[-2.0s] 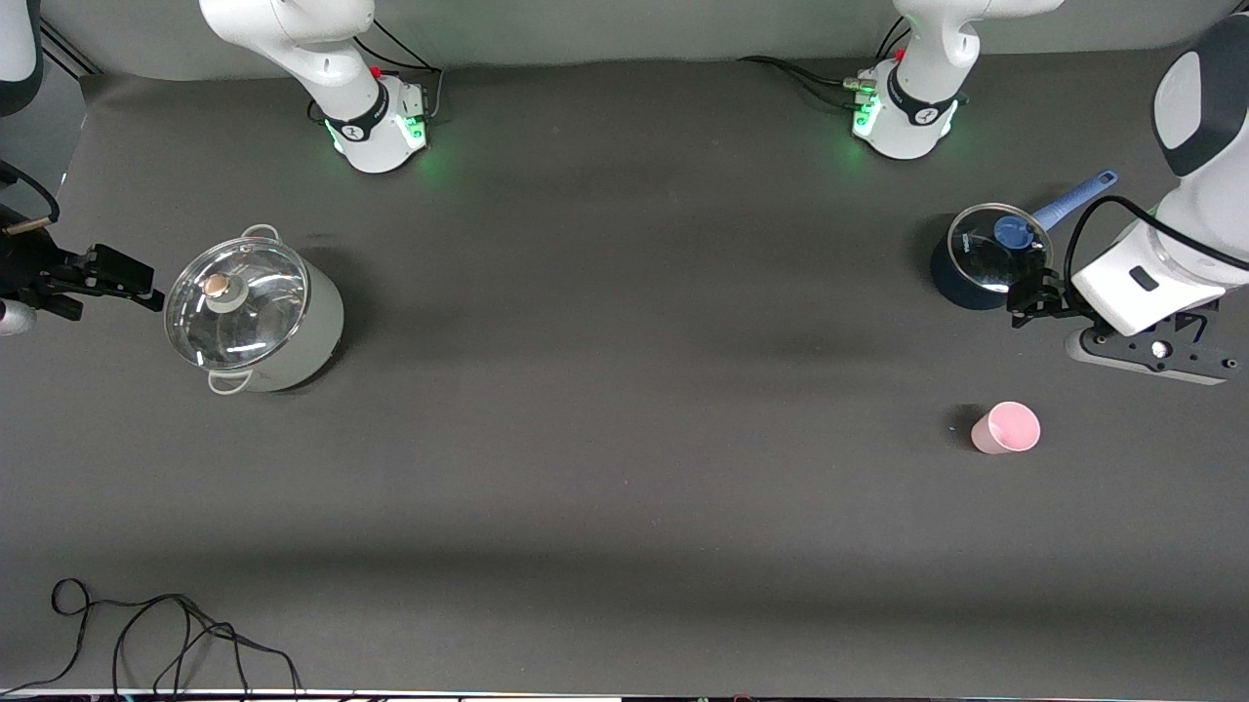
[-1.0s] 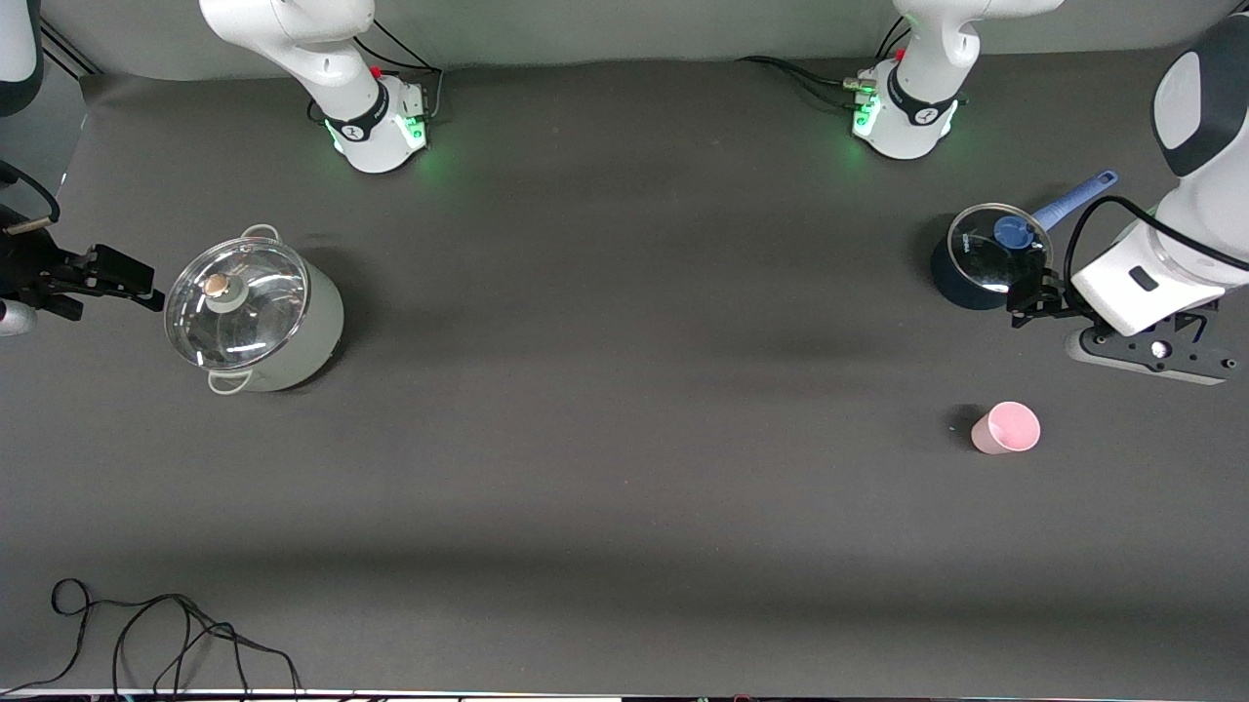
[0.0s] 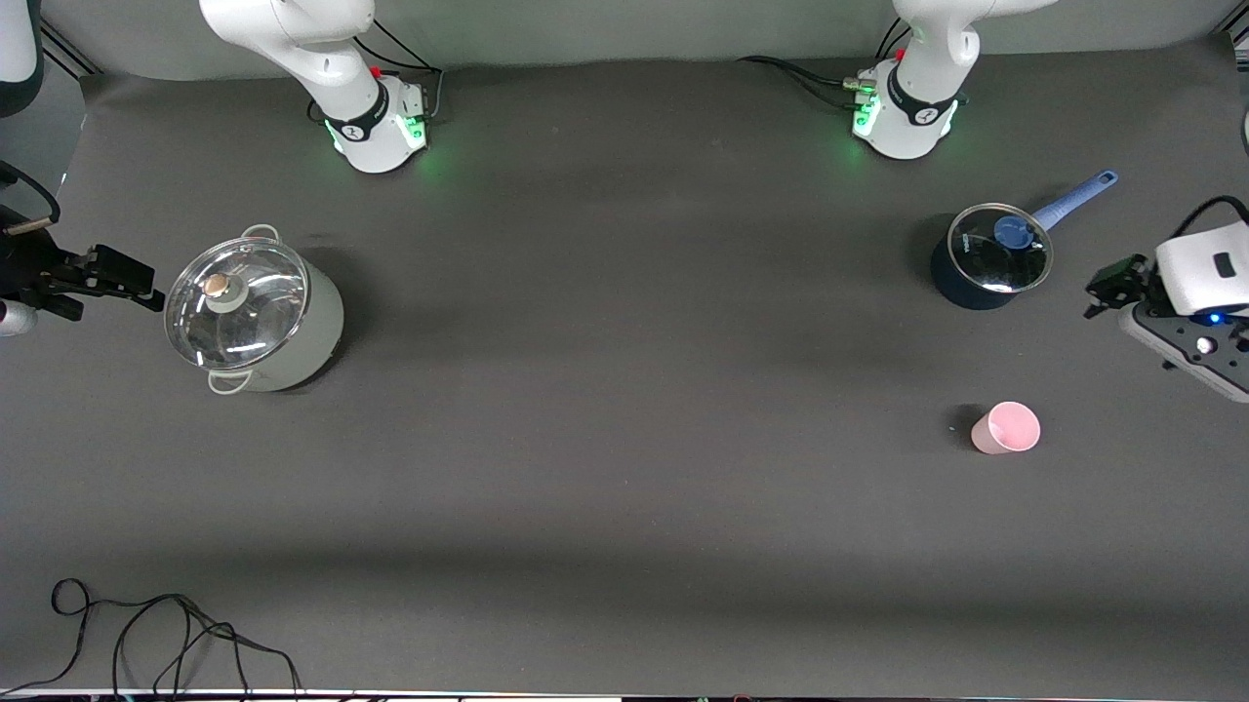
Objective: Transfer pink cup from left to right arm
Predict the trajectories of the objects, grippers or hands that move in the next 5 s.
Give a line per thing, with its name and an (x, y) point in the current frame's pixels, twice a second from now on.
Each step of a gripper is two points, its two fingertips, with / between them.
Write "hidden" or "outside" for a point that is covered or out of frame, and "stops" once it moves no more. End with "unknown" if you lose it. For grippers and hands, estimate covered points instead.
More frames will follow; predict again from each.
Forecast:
pink cup: (1005, 427) (1005, 427) (1005, 427) (1005, 427) (1005, 427) (1005, 427) (1005, 427) (1004, 429) (999, 433) (980, 440) (923, 459)
robot's left gripper: (1090, 314)/(1162, 360) (1119, 354)/(1159, 417) (1118, 369)/(1142, 431) (1094, 371)/(1111, 428) (1054, 380)/(1067, 433) (1036, 388)/(1048, 440) (1020, 405)/(1036, 457) (996, 410)/(1011, 462) (970, 417)/(983, 468) (953, 428)/(962, 463) (893, 444)/(897, 480)

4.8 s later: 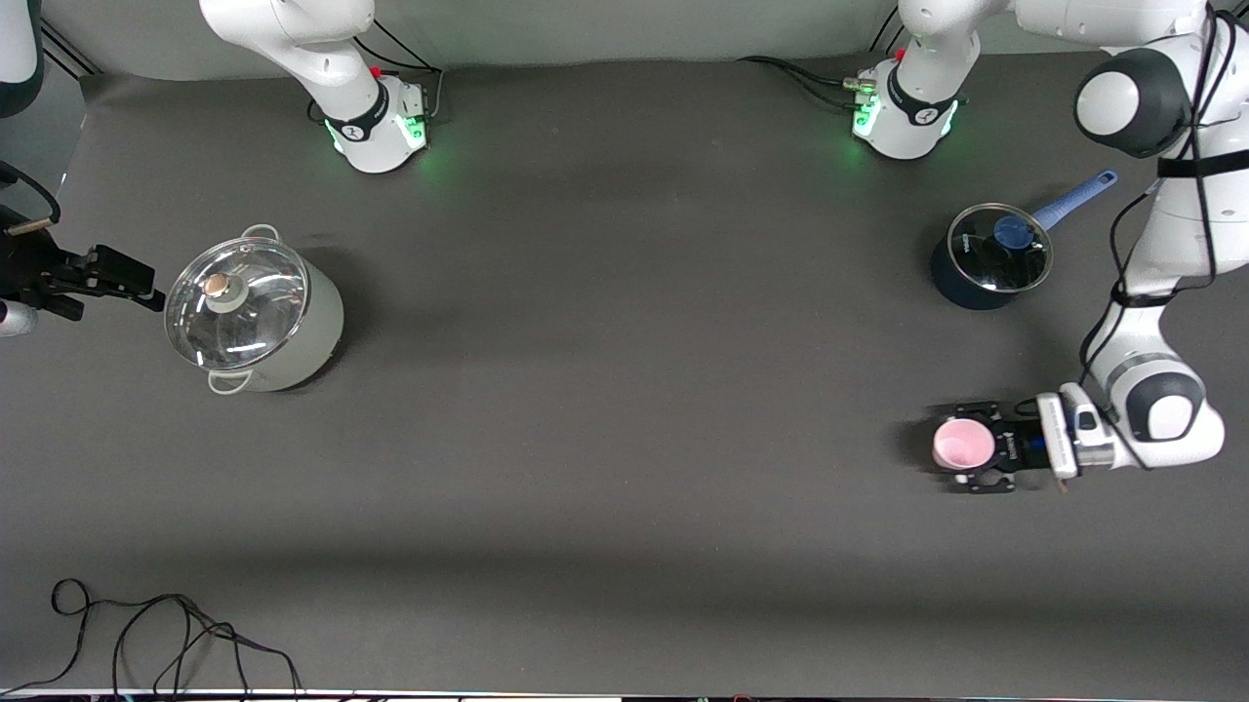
pink cup: (962, 445) (878, 474) (752, 500) (658, 463) (565, 426) (481, 387) (449, 344) (445, 334) stops
robot's left gripper: (933, 433)/(939, 469) (849, 469)/(856, 506) (728, 496)/(740, 535) (642, 497)/(659, 538) (530, 455)/(551, 494) (462, 392)/(483, 431) (432, 348)/(452, 384) stops
robot's right gripper: (84, 312)/(159, 304) (83, 311)/(158, 303) (79, 291)/(143, 311) (93, 275)/(138, 318) (95, 275)/(140, 318) (121, 277)/(164, 319) (199, 270)/(236, 315) (280, 244)/(309, 292) (325, 240)/(356, 290) (368, 267)/(398, 317) (394, 279)/(423, 329)

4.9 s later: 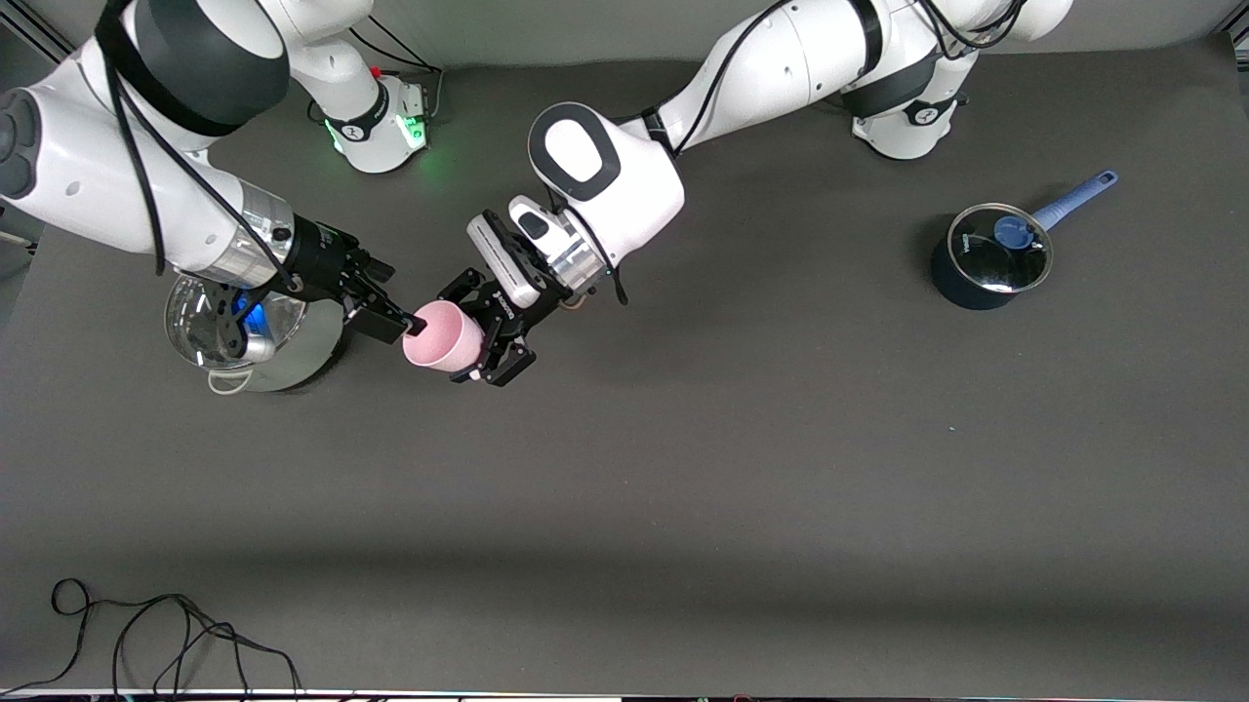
pink cup: (441, 335) (439, 331) (437, 331) (436, 331) (435, 339) (403, 372) (283, 431) (158, 431) (141, 410) (215, 441) (241, 460)
robot's left gripper: (427, 348)/(448, 384) (423, 343)/(445, 380) (423, 344)/(444, 381) (421, 342)/(442, 379) (424, 350)/(447, 389) (434, 356)/(467, 410) (480, 414)/(506, 479) (553, 426)/(570, 497) (648, 424)/(651, 498) (803, 349)/(793, 426) (927, 259)/(927, 342)
robot's right gripper: (391, 277)/(420, 327) (403, 279)/(431, 328) (421, 295)/(435, 318) (427, 309)/(428, 311) (428, 317)/(429, 318) (397, 341)/(398, 343) (273, 409)/(273, 410) (127, 421)/(128, 422) (107, 404)/(109, 404) (191, 446)/(192, 446) (223, 468)/(224, 467)

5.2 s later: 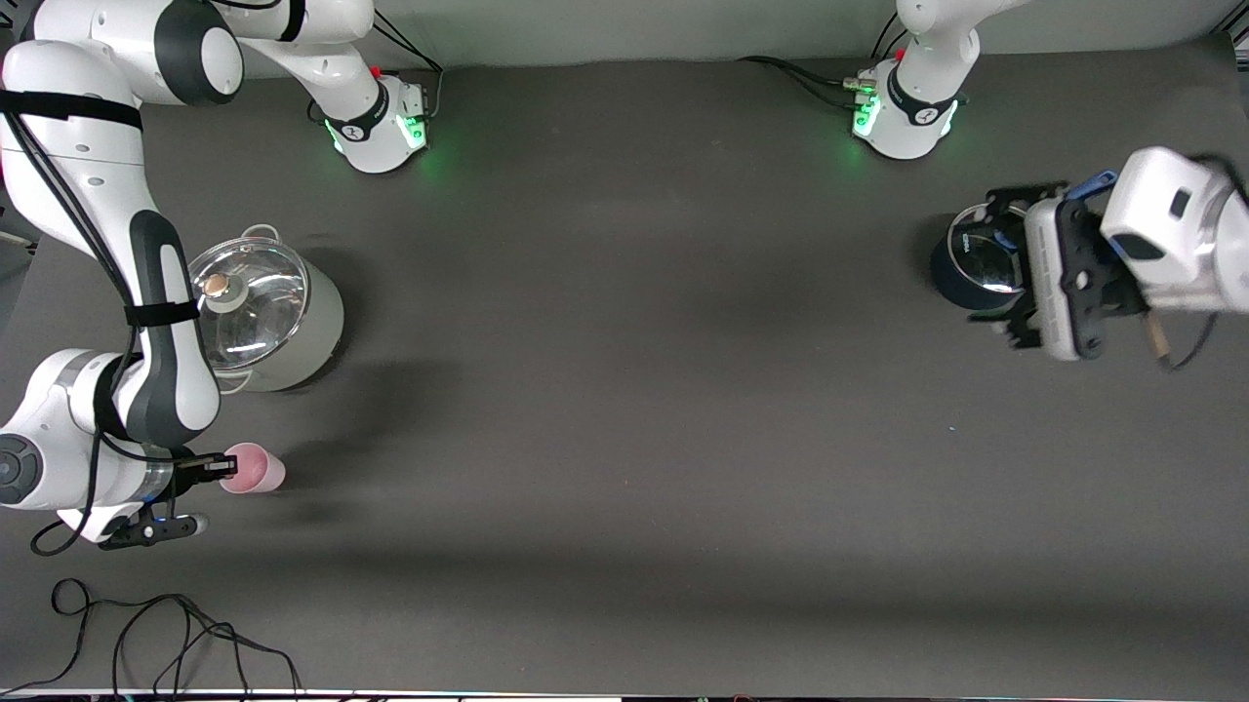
robot's left gripper: (959, 230)/(974, 312) (1021, 207)/(1081, 269) (1096, 248)/(1194, 285) (1074, 288)/(1178, 303) (1011, 330)/(1098, 327) (1008, 332)/(1094, 329) (977, 335)/(1060, 335) (982, 332)/(1065, 335) (979, 327)/(1062, 331) (1002, 324)/(1084, 329) (992, 315)/(1071, 322)
robot's right gripper: (225, 472)/(226, 471) (229, 478)/(231, 477) (217, 481)/(238, 478) (189, 486)/(244, 477) (118, 448)/(182, 440) (61, 370)/(129, 361) (77, 333)/(144, 334) (82, 332)/(149, 337) (77, 328)/(146, 331) (93, 325)/(163, 325) (94, 319)/(165, 316)

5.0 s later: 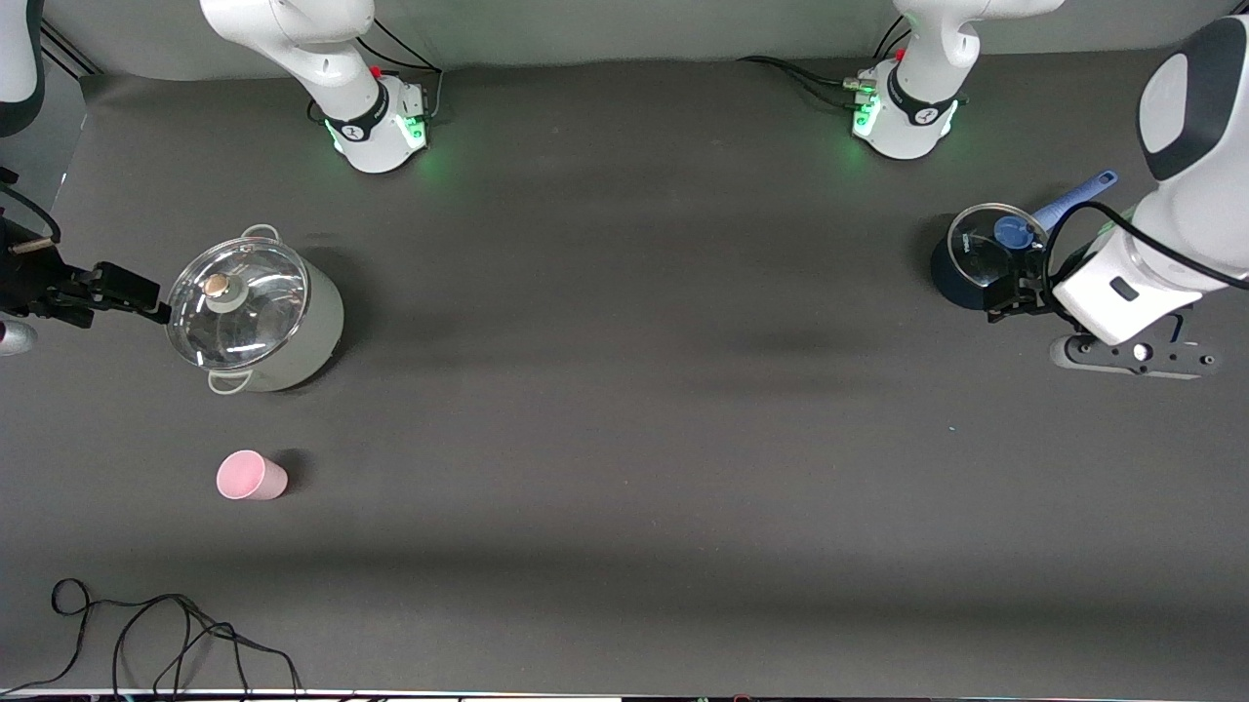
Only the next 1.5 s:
robot's left gripper: (993, 315)/(1072, 322) (976, 309)/(1054, 318) (998, 316)/(1078, 323) (1016, 322)/(1097, 328)

